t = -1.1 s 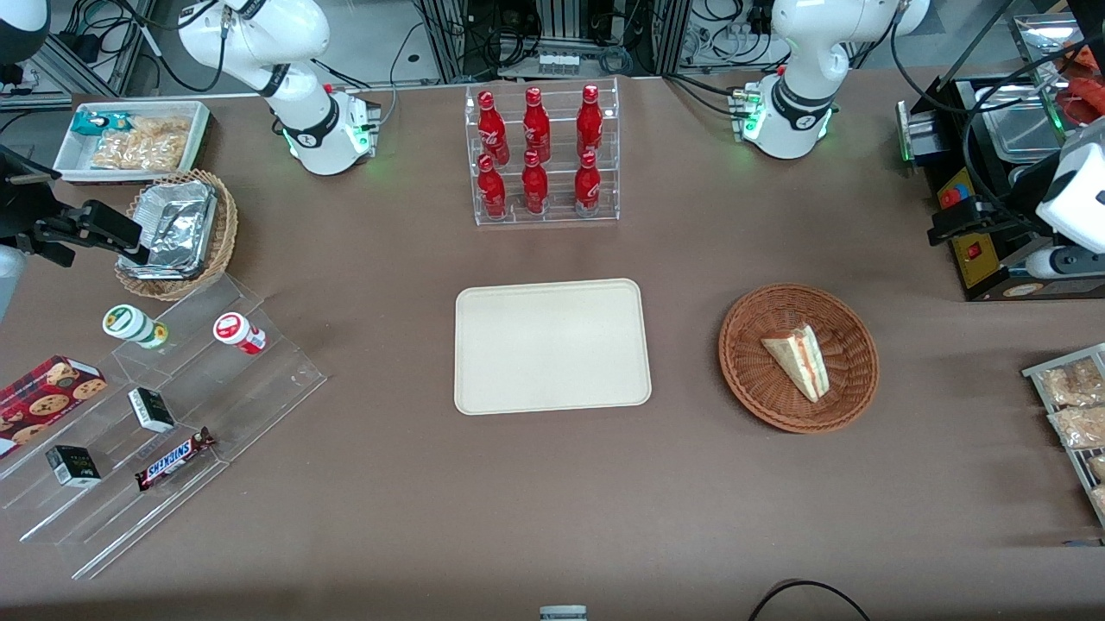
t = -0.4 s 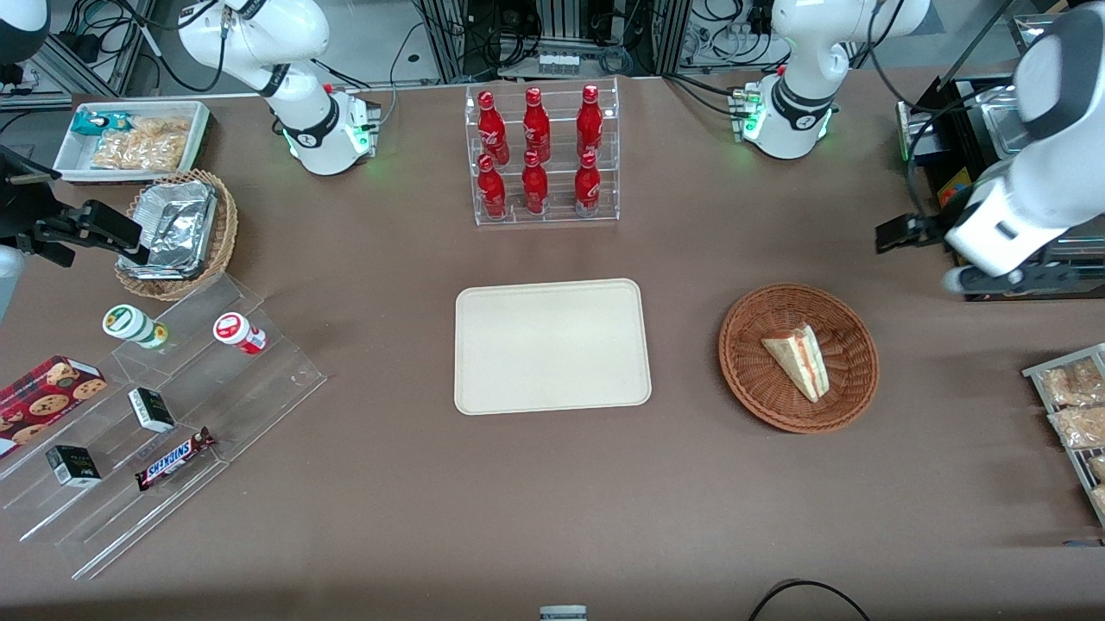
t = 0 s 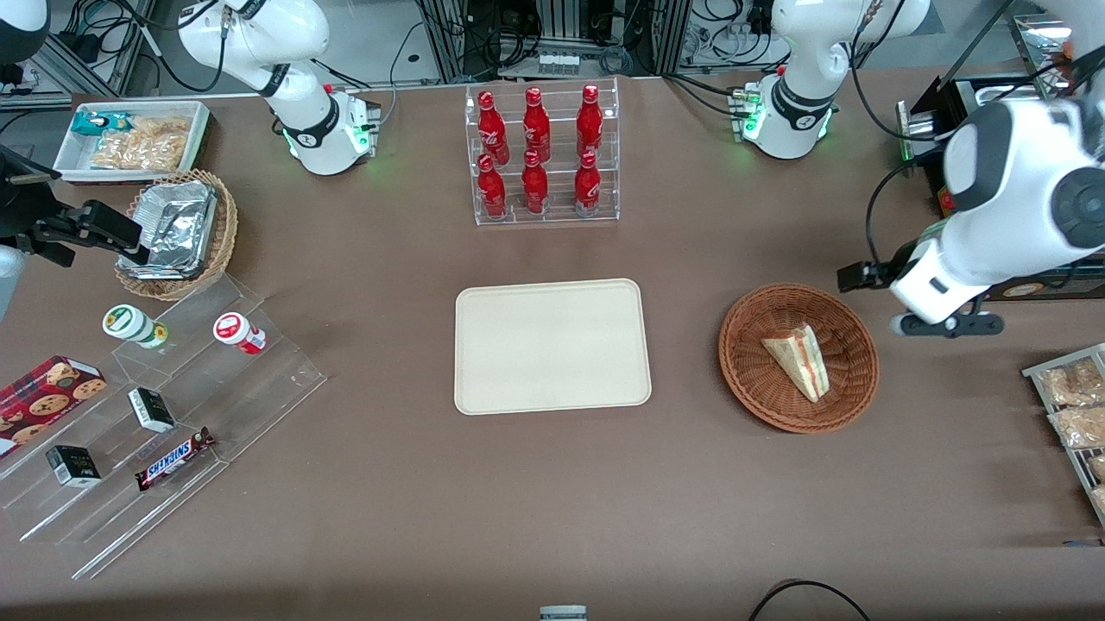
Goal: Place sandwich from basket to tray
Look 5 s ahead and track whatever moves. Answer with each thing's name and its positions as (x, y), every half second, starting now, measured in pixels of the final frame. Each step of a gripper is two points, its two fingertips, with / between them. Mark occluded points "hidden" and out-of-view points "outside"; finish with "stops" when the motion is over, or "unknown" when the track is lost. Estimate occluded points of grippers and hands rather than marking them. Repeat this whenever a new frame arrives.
triangular sandwich: (798, 361) (798, 361) (798, 361) (798, 361) (798, 361) (794, 357) (745, 359) (676, 365) (622, 359) (569, 351) (554, 349)
gripper: (844, 286)/(901, 285) (814, 322)/(864, 311) (795, 349)/(834, 323) (787, 361)/(821, 331) (787, 351)/(808, 333) (792, 338)/(801, 334) (742, 329)/(750, 328) (672, 338)/(680, 337) (602, 335)/(609, 334) (563, 330)/(570, 328) (549, 329)/(556, 327)

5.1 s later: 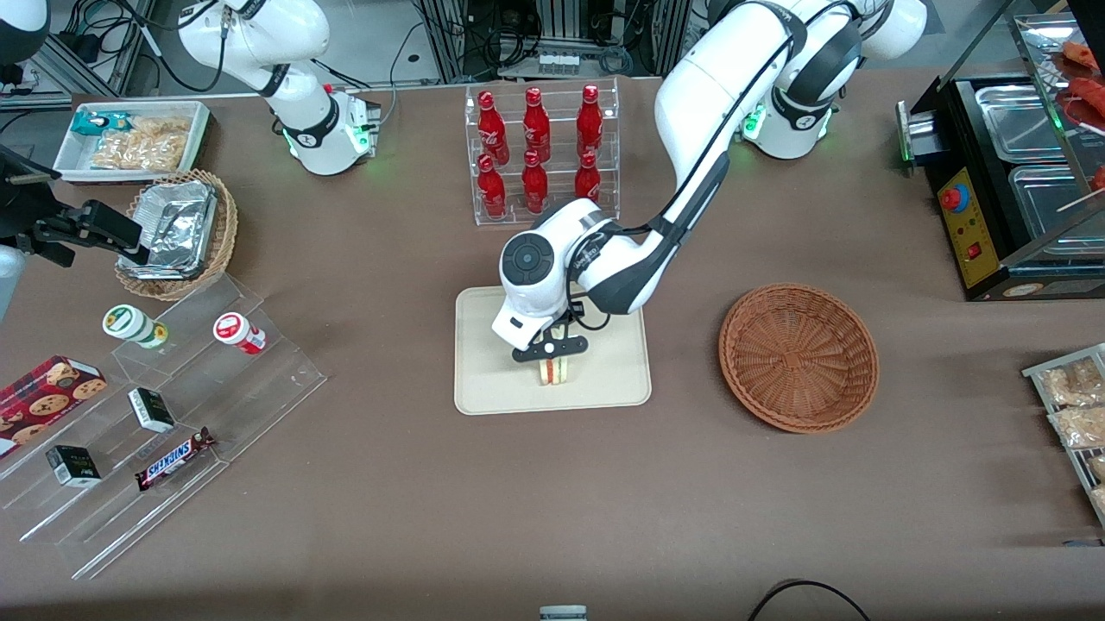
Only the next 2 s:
gripper: (548, 328)/(555, 327) (530, 334)/(565, 328) (562, 334)/(614, 319) (663, 323)/(717, 306) (781, 310)/(841, 300)

